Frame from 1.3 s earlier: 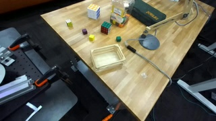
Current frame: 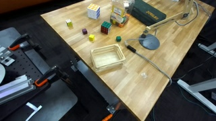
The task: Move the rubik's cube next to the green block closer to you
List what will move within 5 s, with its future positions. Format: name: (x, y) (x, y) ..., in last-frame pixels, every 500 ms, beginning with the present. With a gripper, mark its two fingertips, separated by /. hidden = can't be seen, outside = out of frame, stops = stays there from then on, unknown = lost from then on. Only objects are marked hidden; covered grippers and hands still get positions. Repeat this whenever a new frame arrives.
gripper: outside outside (92, 10)/(86, 5) (95, 12)/(89, 7) (96, 12)/(89, 7) (102, 17)/(91, 12) (101, 16)/(91, 11) (105, 21)/(94, 17) (112, 26)/(101, 22) (113, 28)/(102, 24) (110, 27)/(102, 24)

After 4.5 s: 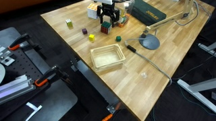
black Rubik's cube with green top: (106, 28) (105, 28) (106, 28) (100, 27) (89, 27) (86, 26) (73, 23) (68, 25) (71, 29) (75, 29) (76, 29)
gripper: (113, 28)/(102, 24) (110, 27)/(102, 24) (107, 27)/(104, 25) (104, 25)/(102, 24) (90, 24)/(89, 23) (88, 24)/(87, 23) (75, 22)/(76, 21) (68, 24)/(70, 23) (71, 29)/(73, 28) (75, 26)/(79, 22) (74, 25)/(78, 19)

